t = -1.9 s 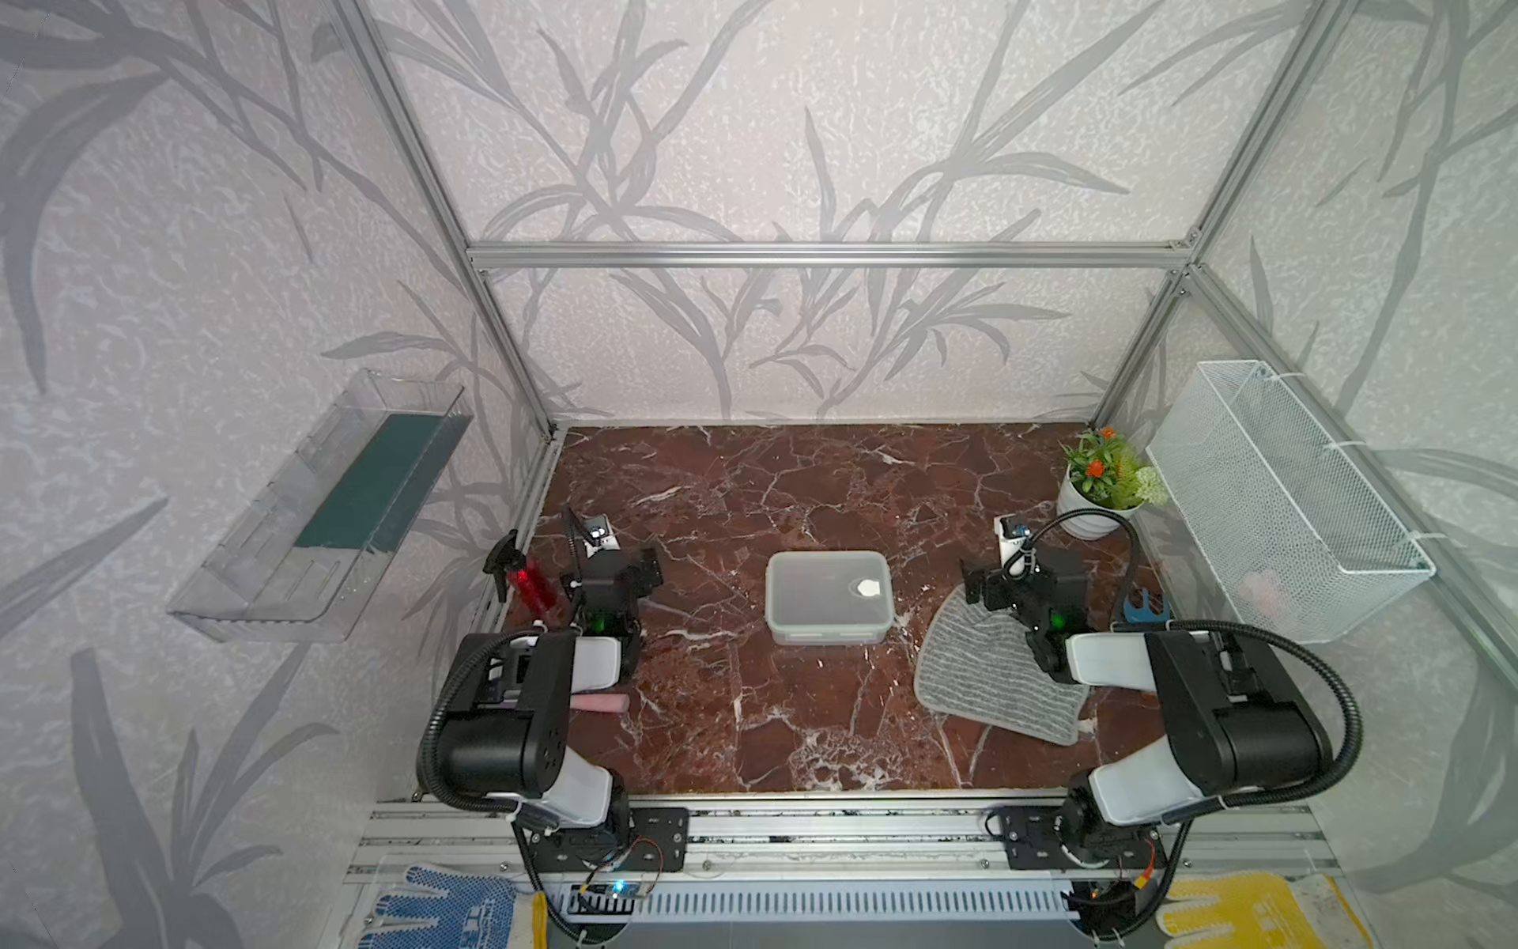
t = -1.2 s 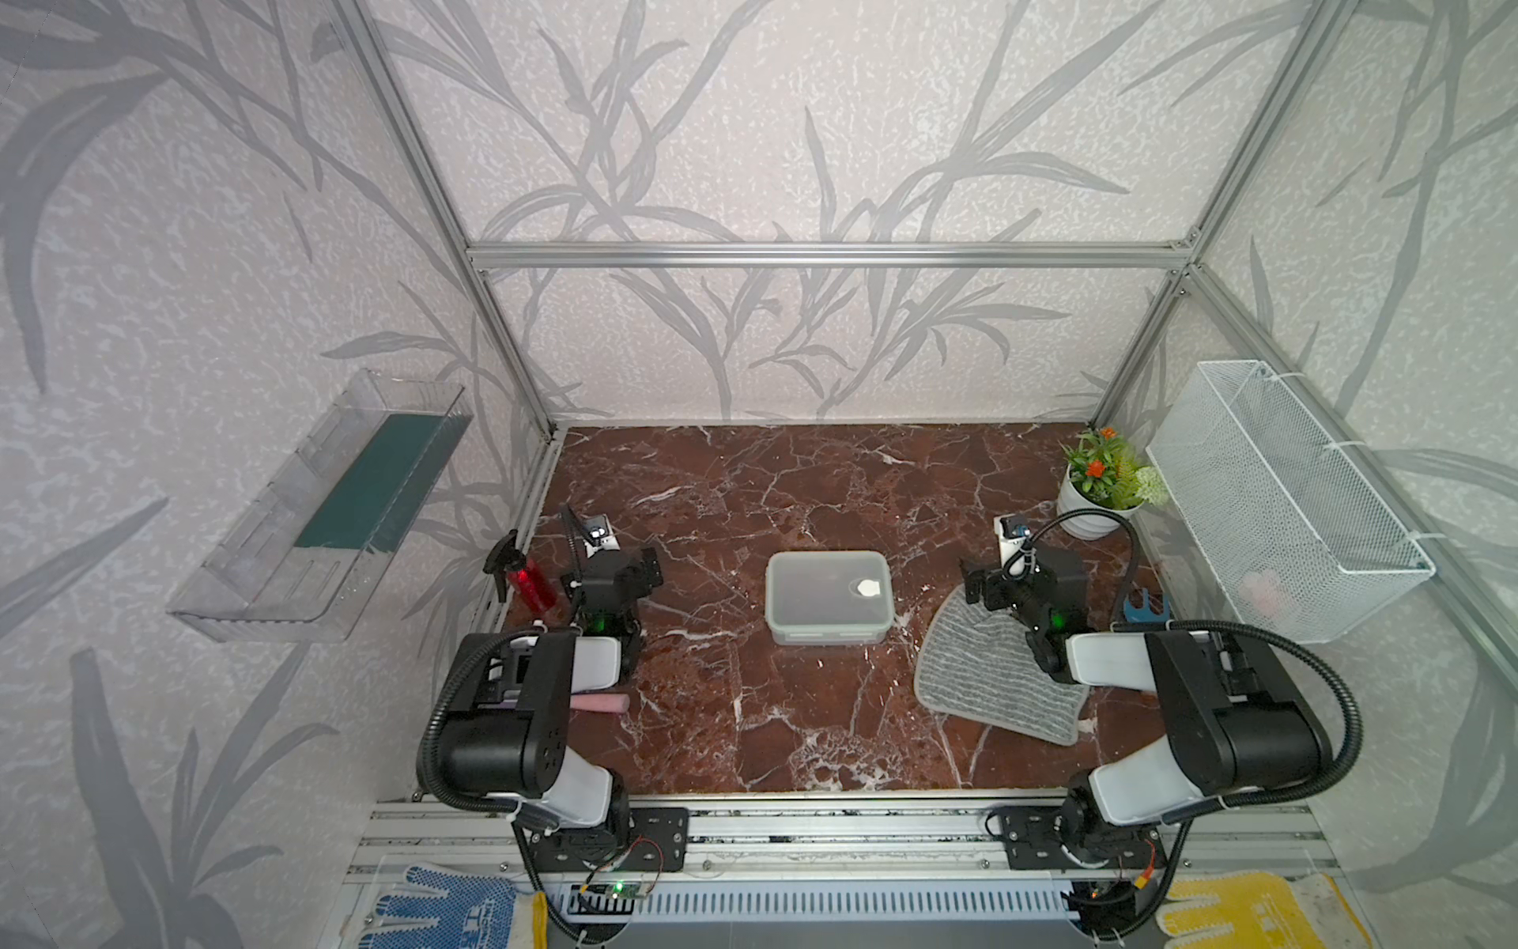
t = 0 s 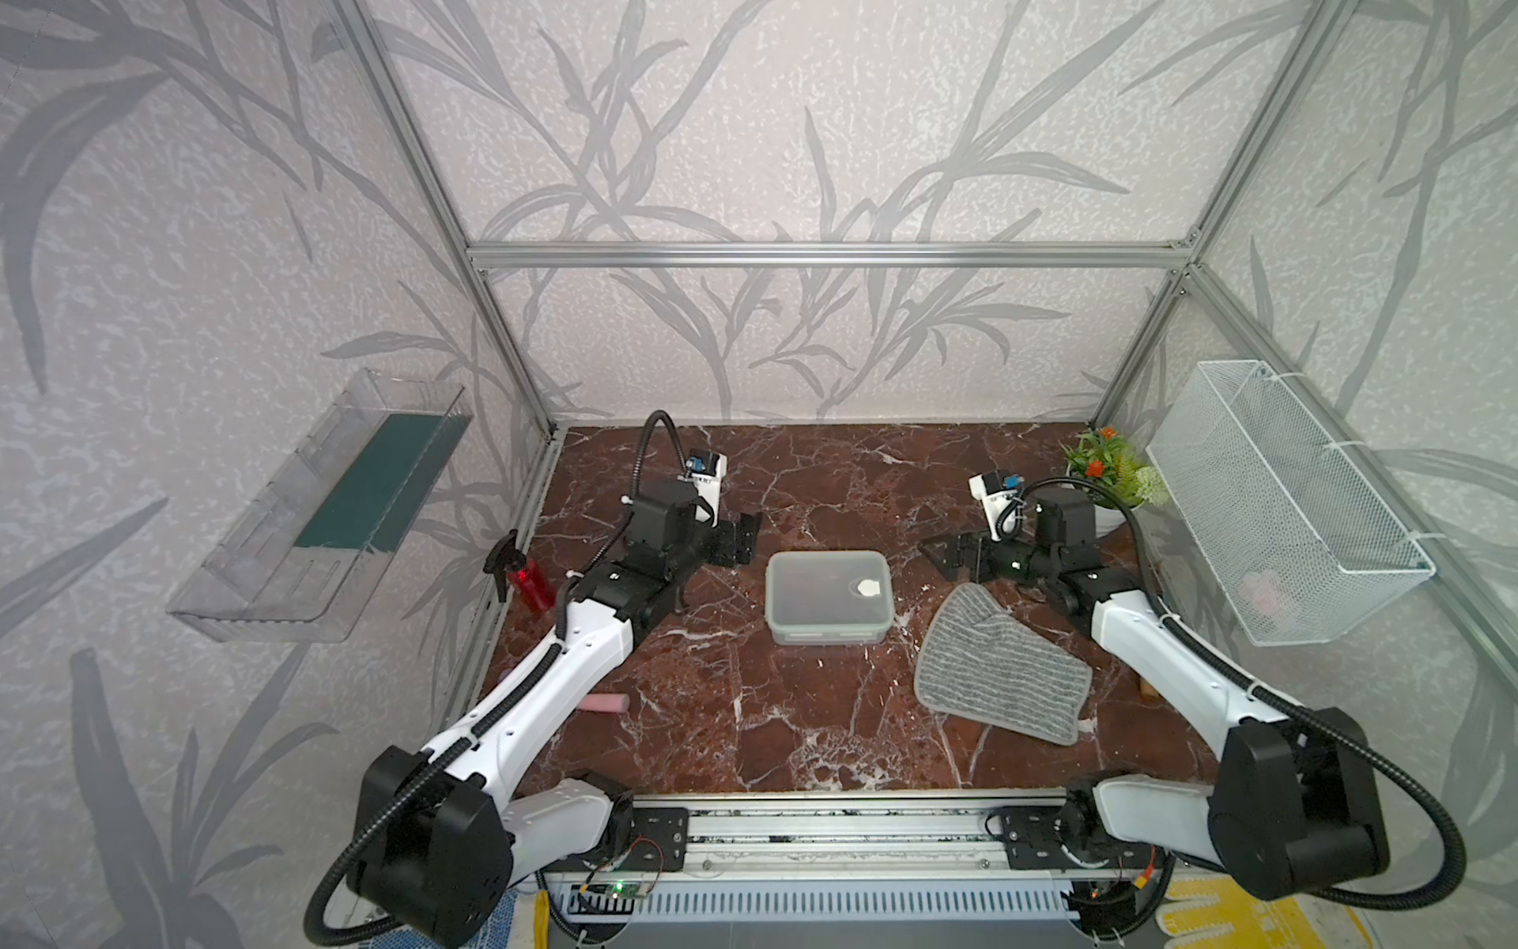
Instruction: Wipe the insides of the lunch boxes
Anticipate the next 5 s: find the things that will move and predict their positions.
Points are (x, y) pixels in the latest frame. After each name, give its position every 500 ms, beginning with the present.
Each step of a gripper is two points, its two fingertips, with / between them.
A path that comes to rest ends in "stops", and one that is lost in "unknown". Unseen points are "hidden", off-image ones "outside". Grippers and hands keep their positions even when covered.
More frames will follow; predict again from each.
robot's left gripper: (705, 506)/(755, 514) (747, 580)/(792, 589) (763, 593)/(802, 597) (769, 587)/(804, 589) (773, 577)/(806, 577) stops
robot's right gripper: (919, 544)/(959, 537) (888, 591)/(917, 597) (874, 595)/(895, 607) (869, 592)/(884, 604) (875, 597)/(888, 607) (882, 596)/(891, 603) (885, 594)/(893, 600) (885, 589)/(902, 597) (882, 591)/(892, 603) stops

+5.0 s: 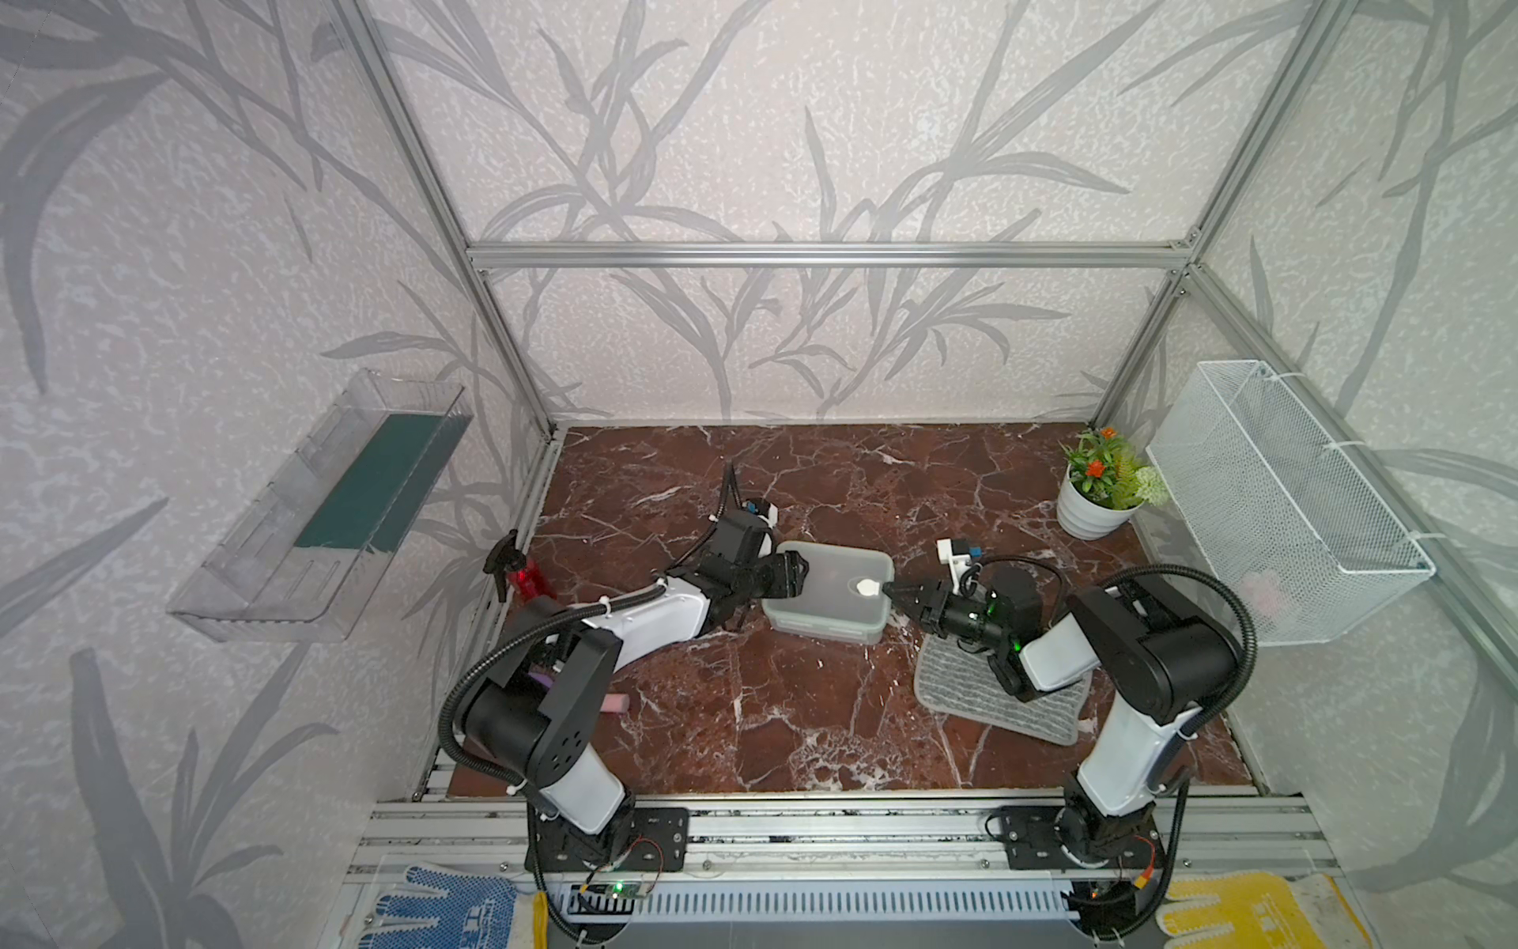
robot's right gripper: (883, 586)/(888, 594) (883, 585)/(887, 592) (883, 584)/(887, 591) (886, 591)/(887, 592) (888, 582)/(909, 589) (884, 610)/(901, 623) (869, 606)/(878, 616) (870, 600)/(878, 609) (874, 596)/(880, 603) stops

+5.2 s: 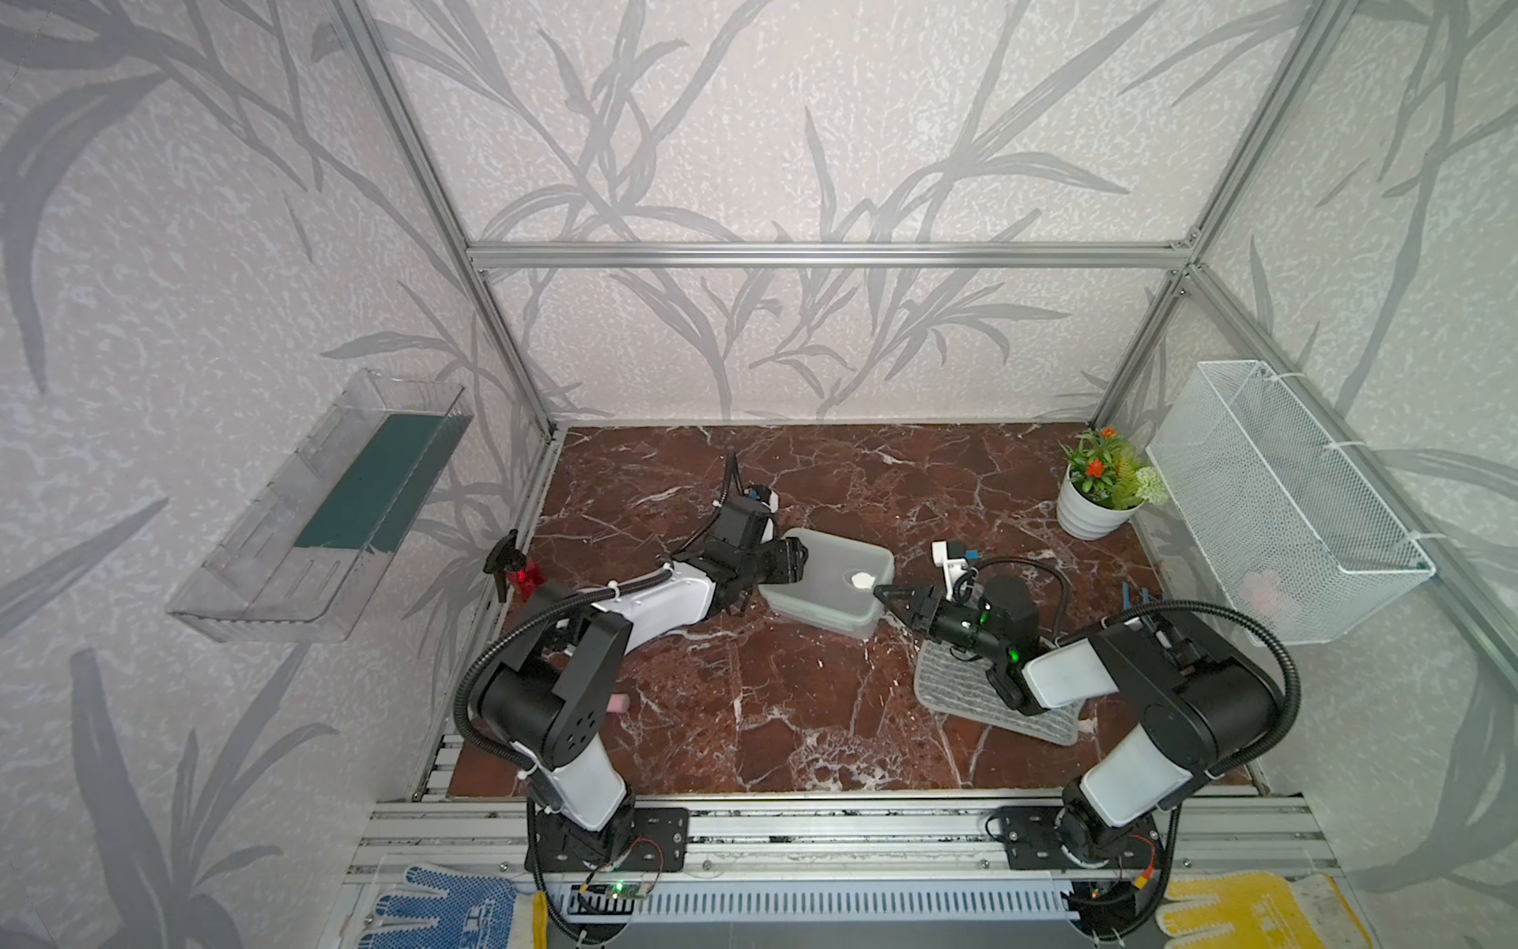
translucent lidded lunch box: (828, 581) (830, 578) (832, 575) (831, 574) (828, 573) (830, 572) (858, 579) (882, 590) (889, 596) (889, 598) (859, 594)
robot's left gripper: (773, 565)/(805, 565) (775, 562)/(807, 562) (774, 559)/(806, 557) (768, 598)/(800, 600) (755, 619)/(790, 621) (750, 586)/(787, 587) (777, 573)/(813, 575) (834, 570)/(869, 574) (849, 580)/(883, 584) (866, 575)/(899, 581) (852, 578)/(886, 585)
robot's right gripper: (874, 589)/(882, 596) (876, 587)/(882, 592) (873, 582)/(876, 584) (874, 554)/(876, 554) (877, 566)/(882, 568) (890, 588)/(900, 590) (903, 578)/(923, 582) (923, 573)/(948, 584) (931, 578)/(955, 593) (942, 586)/(966, 604) (897, 589)/(915, 604)

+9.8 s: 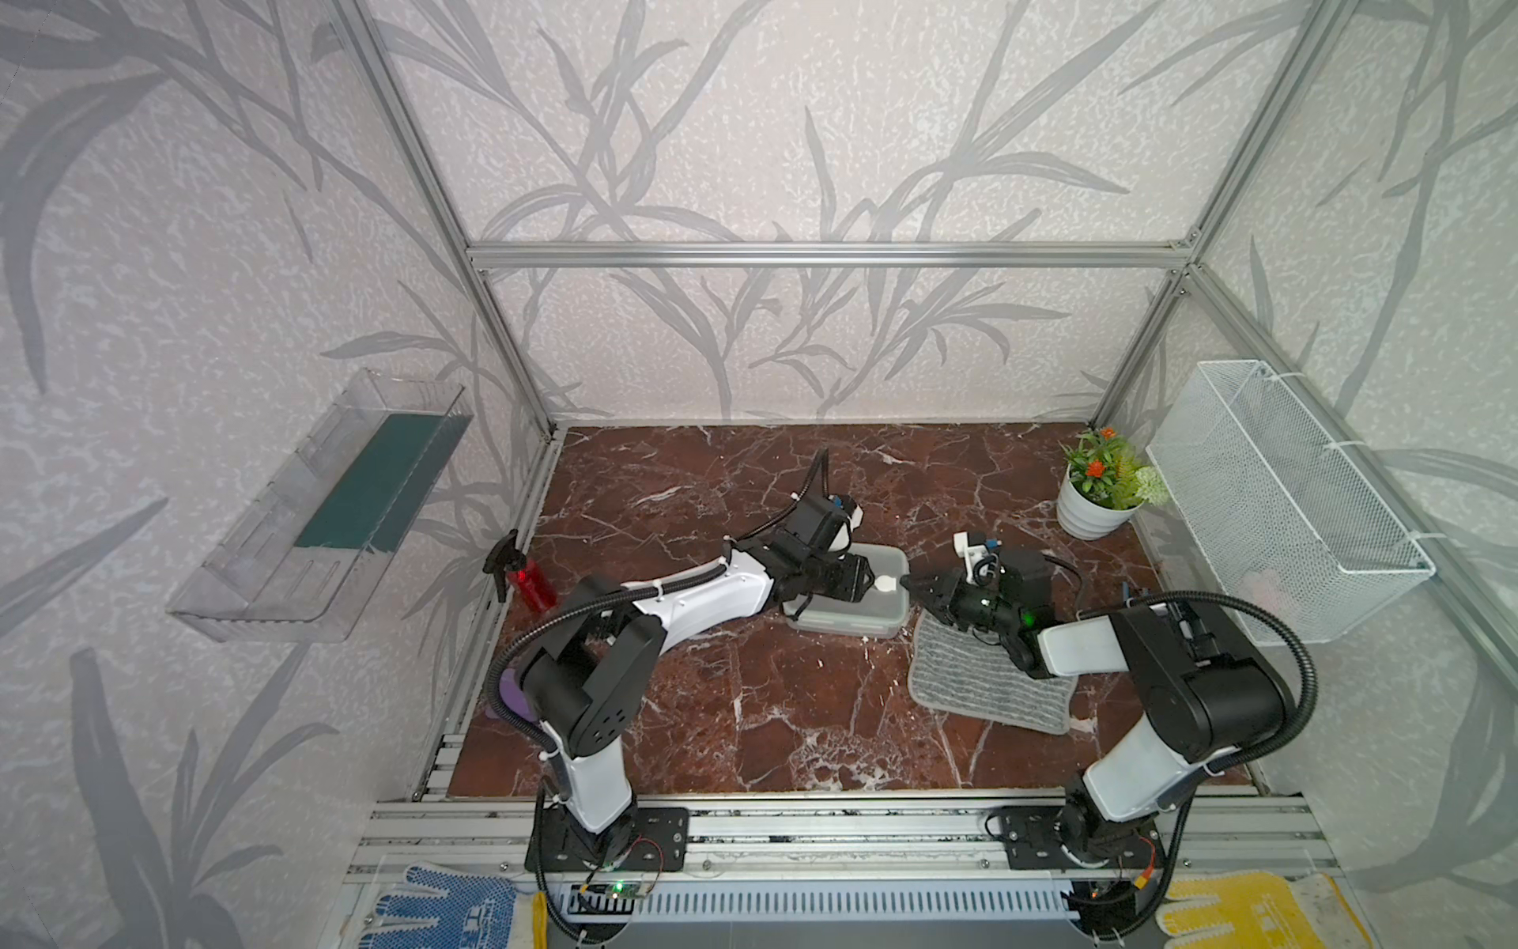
robot's left gripper: (841, 583)/(866, 587) (841, 582)/(865, 586) (839, 581)/(861, 585) (838, 580)/(858, 584) (845, 572)/(854, 574) (835, 565)/(852, 568) (762, 564)/(803, 567) (747, 581)/(782, 572) (774, 573)/(794, 562) (787, 570)/(798, 559) (793, 559)/(800, 548)
robot's right gripper: (901, 580)/(907, 588) (899, 579)/(900, 579) (894, 579)/(902, 591) (895, 580)/(899, 587) (902, 573)/(905, 579) (900, 563)/(903, 568) (909, 545)/(938, 550) (893, 589)/(931, 596) (882, 601)/(915, 608) (873, 590)/(903, 596) (871, 586)/(901, 594)

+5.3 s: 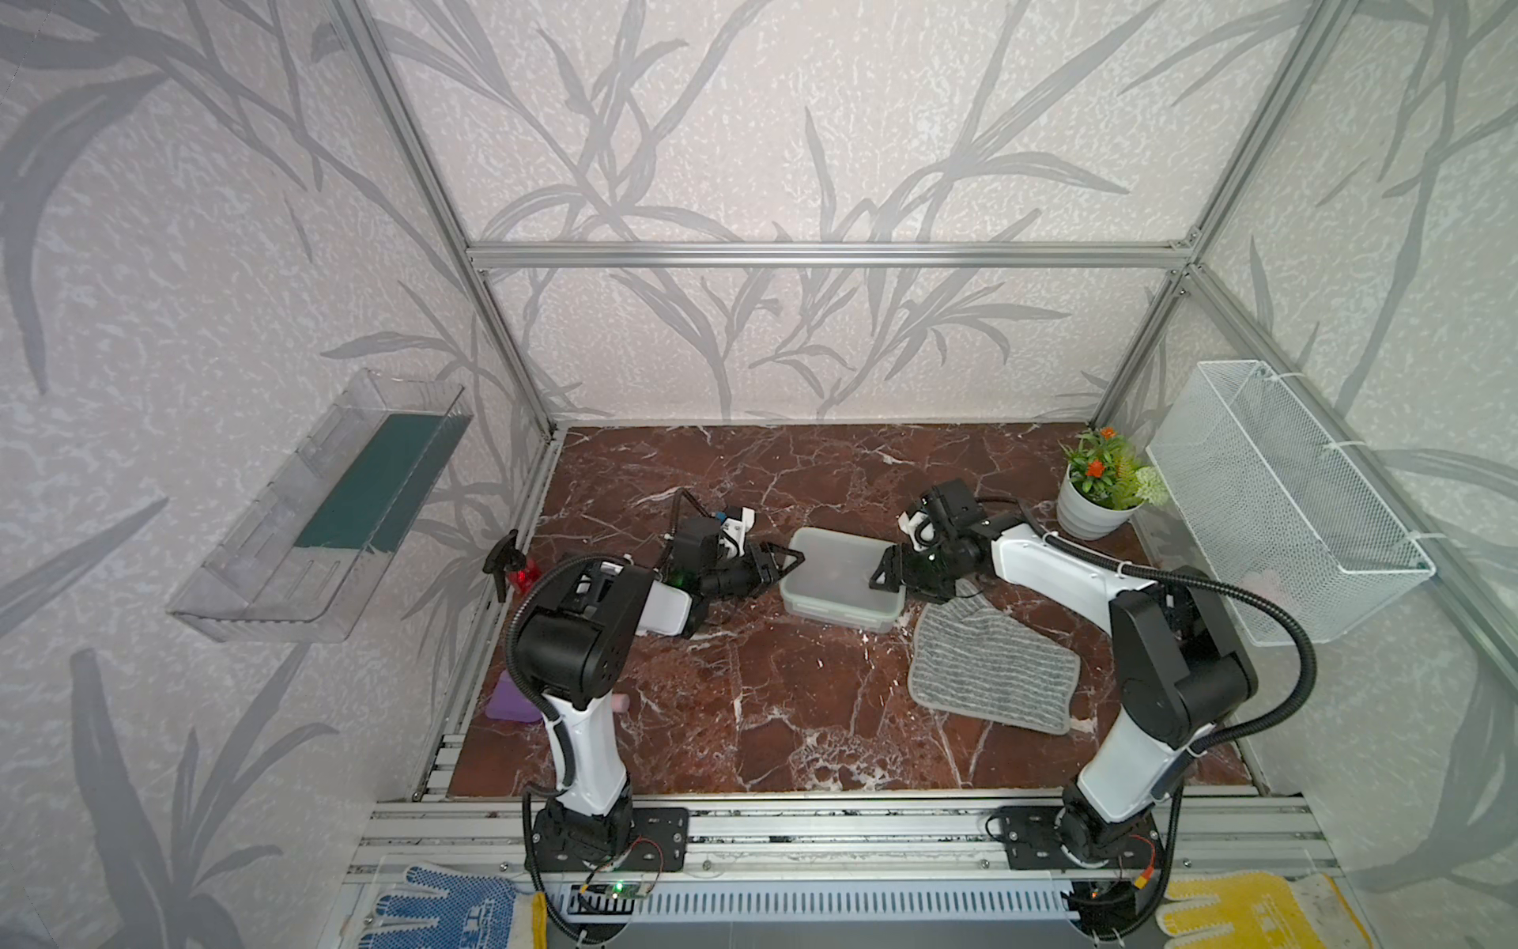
robot's left gripper: (793, 570)/(806, 559) (800, 573)/(809, 565) (816, 572)/(820, 564) (816, 573)/(820, 566) (811, 583)/(819, 576) (817, 592)/(817, 591) (829, 587)/(831, 586) (769, 514)/(793, 512) (773, 506)/(802, 506) (790, 542)/(817, 541) (791, 581)/(816, 579)
robot's right gripper: (870, 585)/(901, 593) (875, 571)/(906, 578) (886, 547)/(918, 552) (886, 546)/(917, 551) (879, 548)/(910, 551) (876, 546)/(907, 548) (841, 556)/(878, 558) (866, 554)/(906, 556) (853, 662)/(896, 664) (809, 620)/(847, 625) (837, 579)/(872, 590)

